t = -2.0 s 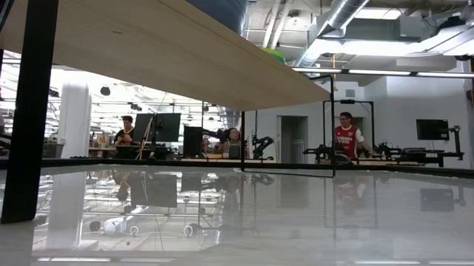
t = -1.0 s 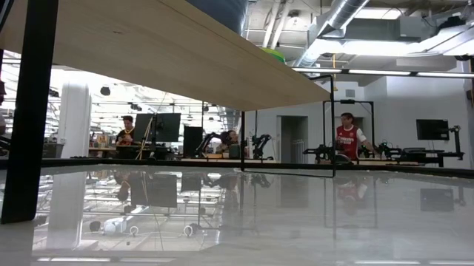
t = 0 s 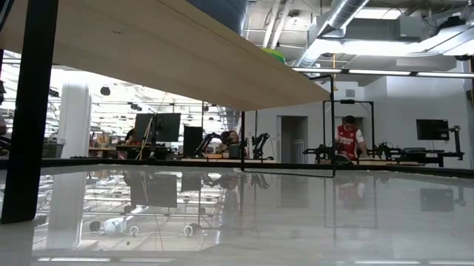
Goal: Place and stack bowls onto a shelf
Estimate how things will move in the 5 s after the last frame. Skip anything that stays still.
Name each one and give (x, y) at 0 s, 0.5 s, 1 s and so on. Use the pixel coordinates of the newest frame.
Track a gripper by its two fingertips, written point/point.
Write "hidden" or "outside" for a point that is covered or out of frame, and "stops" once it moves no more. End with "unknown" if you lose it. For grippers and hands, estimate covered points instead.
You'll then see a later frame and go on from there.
right gripper: outside outside outside outside outside (388, 33)/(406, 18) (383, 49)/(400, 36) (378, 64)/(393, 54) stops

